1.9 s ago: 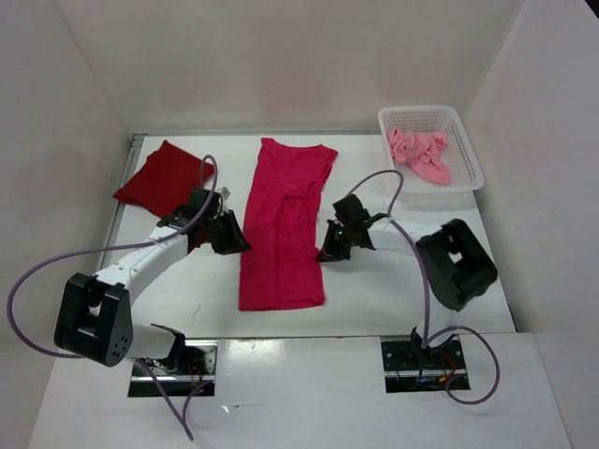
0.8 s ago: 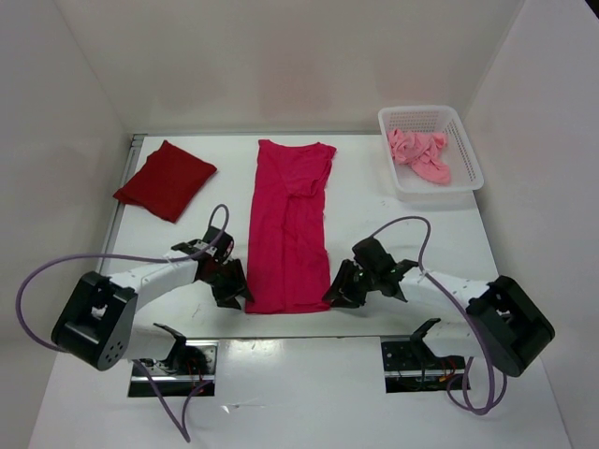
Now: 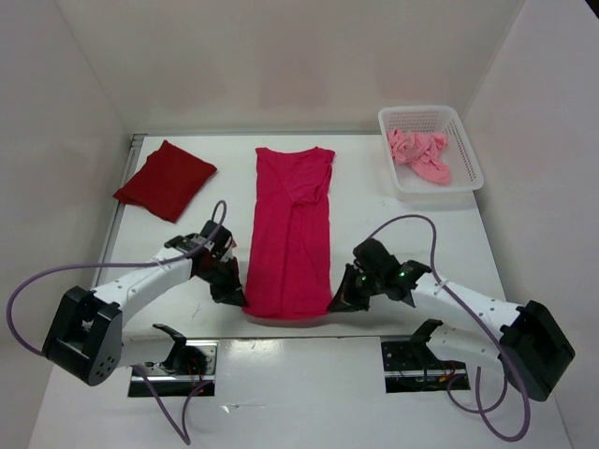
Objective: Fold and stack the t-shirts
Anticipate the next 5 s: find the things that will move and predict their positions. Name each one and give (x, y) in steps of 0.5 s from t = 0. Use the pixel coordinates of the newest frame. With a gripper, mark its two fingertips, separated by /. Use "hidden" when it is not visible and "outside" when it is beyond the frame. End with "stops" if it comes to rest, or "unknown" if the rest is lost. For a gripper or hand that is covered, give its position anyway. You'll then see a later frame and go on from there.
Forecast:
magenta t-shirt: (291, 234) (293, 209) (293, 201) (293, 200) (287, 208) (282, 216) (282, 216) (282, 216) (282, 216) (282, 216) (286, 228)
robot's left gripper: (247, 304)/(247, 304) (253, 221)/(253, 221) (252, 204)/(256, 201) (274, 224)/(277, 223) (262, 257)/(265, 255) (255, 257)/(260, 255) (259, 266)/(264, 263) (247, 264)/(253, 261) (235, 278)/(245, 271) (244, 272)/(245, 271) (240, 268)/(240, 268)
robot's right gripper: (328, 309)/(328, 309) (331, 216)/(331, 216) (328, 199)/(332, 201) (319, 217)/(319, 217) (316, 263)/(316, 263) (297, 233)/(297, 233) (280, 230)/(280, 230) (284, 189)/(284, 189) (316, 262)/(326, 265) (317, 266)/(319, 267) (318, 272)/(318, 272)

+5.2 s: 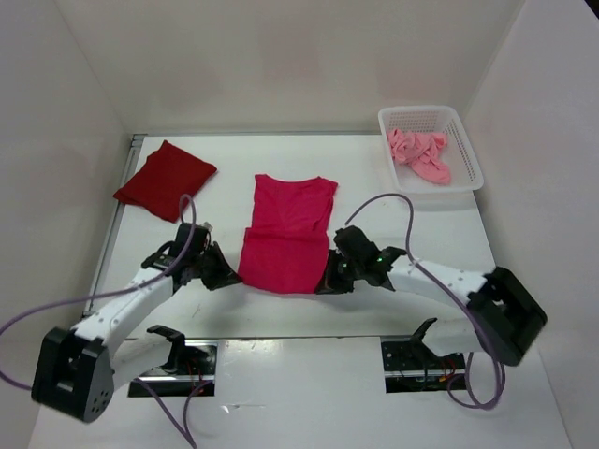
magenta t-shirt: (288, 236) (295, 222) (290, 211) (288, 209) (289, 209) (290, 210) (291, 195) (244, 167) (139, 175) stops
robot's left gripper: (240, 279)/(240, 279) (252, 204)/(252, 204) (251, 195)/(251, 195) (248, 186)/(255, 181) (265, 242)/(274, 236) (242, 230)/(259, 216) (276, 206)/(276, 206) (224, 126)/(224, 126) (154, 226)/(161, 199) (212, 203)/(220, 194) (265, 240)/(278, 232)
robot's right gripper: (316, 289)/(316, 289) (334, 200)/(334, 200) (326, 182)/(326, 182) (320, 180)/(320, 180) (311, 220)/(311, 220) (306, 196)/(318, 201) (310, 194)/(322, 198) (330, 198)/(341, 204) (326, 204)/(338, 210) (372, 156)/(372, 156) (399, 144)/(416, 156)

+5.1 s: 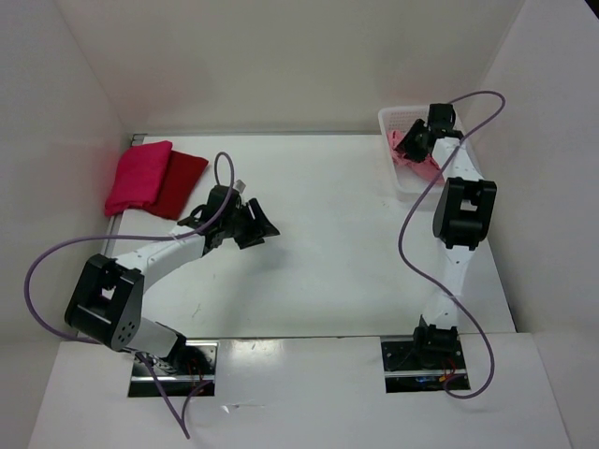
light pink t-shirt: (417, 155) (411, 137) (297, 163) (285, 226) (293, 243) (292, 244) (292, 244) (305, 216) (321, 180) (275, 214) (260, 215)
robot's left gripper: (265, 240)/(278, 232) (264, 236)/(278, 228) (216, 225)/(228, 210) (194, 226)/(205, 210) (282, 221)/(301, 221) (273, 239)/(290, 241) (285, 245)/(285, 245) (237, 181)/(237, 181) (198, 169)/(198, 169) (205, 142)/(205, 142) (156, 67)/(156, 67)
robot's right gripper: (396, 149)/(404, 155) (408, 96)/(408, 96) (348, 36)/(348, 36) (327, 185)/(339, 193) (334, 251)/(340, 254) (343, 242)/(358, 251) (344, 230)/(344, 230) (367, 126)/(367, 126) (411, 30)/(411, 30) (340, 84)/(340, 84) (396, 114)/(396, 114)

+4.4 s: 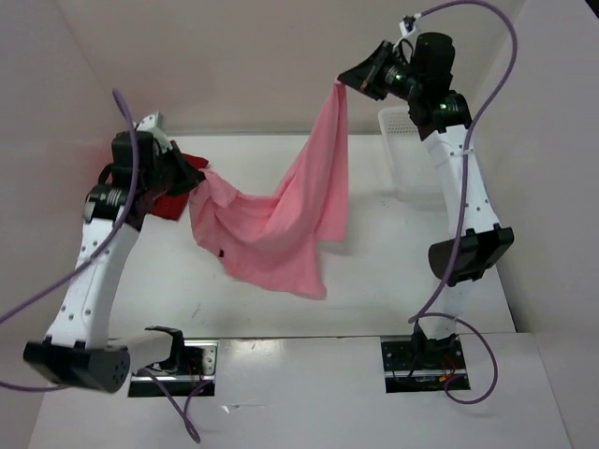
light pink t-shirt: (279, 214) (264, 215) (248, 215) (257, 207) (267, 203) (267, 203) (267, 203) (272, 200) (297, 191) (294, 192) (275, 189)
robot's left gripper: (202, 174)/(202, 174) (171, 80)/(171, 80) (183, 87)/(183, 87) (235, 156)/(248, 149) (220, 215)/(228, 211) (227, 276)/(237, 267) (233, 265)/(239, 259) (239, 246)/(239, 246) (218, 124)/(218, 124) (177, 88)/(177, 88) (189, 102)/(189, 102)
robot's right gripper: (340, 74)/(340, 74) (378, 112)/(378, 112) (358, 155)/(358, 155) (348, 175)/(348, 175) (349, 192)/(349, 192) (345, 195)/(345, 195) (345, 197)/(345, 197) (348, 198)/(348, 198) (395, 137)/(395, 137) (420, 102)/(420, 102) (357, 78)/(357, 78)

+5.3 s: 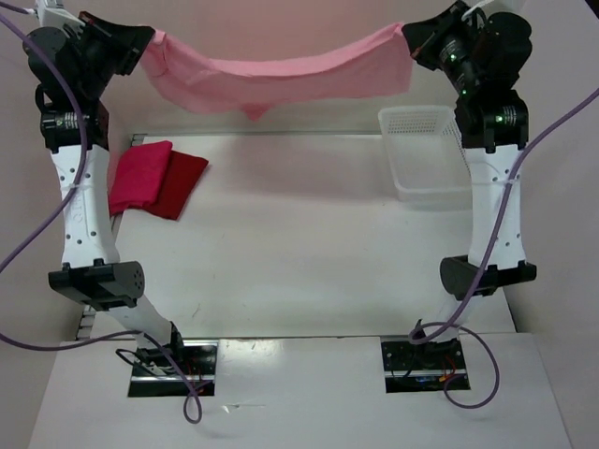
light pink t-shirt: (276, 75) (279, 168) (286, 192) (289, 201) (289, 193) (289, 191) (289, 191) (289, 191) (290, 195) (290, 199) (291, 206)
robot's left gripper: (152, 28)/(152, 28) (196, 190)/(196, 190) (213, 256)/(213, 256) (210, 220)/(210, 220) (210, 183)/(210, 183) (218, 173)/(218, 173) (199, 187)/(205, 180) (196, 228)/(200, 222) (200, 221)/(200, 221) (198, 223)/(198, 223) (196, 246)/(196, 246)
robot's right gripper: (402, 27)/(402, 27) (373, 207)/(373, 207) (385, 242)/(385, 242) (390, 251)/(390, 251) (391, 224)/(391, 224) (378, 203)/(378, 203) (383, 201)/(383, 201) (373, 239)/(379, 244) (377, 243)/(381, 247) (394, 240)/(394, 240) (405, 232)/(405, 232)

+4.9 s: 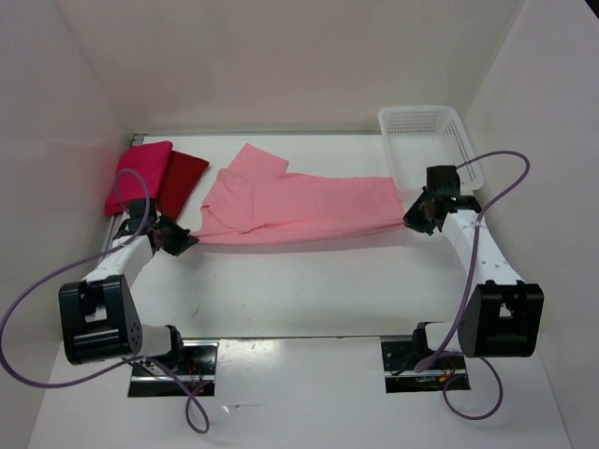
light pink t-shirt: (290, 202) (295, 222) stops
robot's left gripper: (196, 240)/(196, 240) (196, 273)/(203, 261) (212, 244)/(213, 243) (219, 241)/(221, 239) (214, 247)/(217, 242) (213, 250)/(217, 245) (210, 251)/(214, 246) (209, 250)/(211, 248) (215, 235)/(215, 235) (216, 229)/(216, 229) (220, 207)/(220, 207)
robot's right gripper: (408, 225)/(408, 225) (401, 239)/(413, 246) (365, 227)/(365, 227) (256, 251)/(263, 252) (244, 255)/(252, 258) (241, 251)/(241, 251) (263, 224)/(263, 224) (256, 217)/(261, 222) (261, 218)/(261, 218) (267, 219)/(271, 220) (260, 227)/(260, 227)

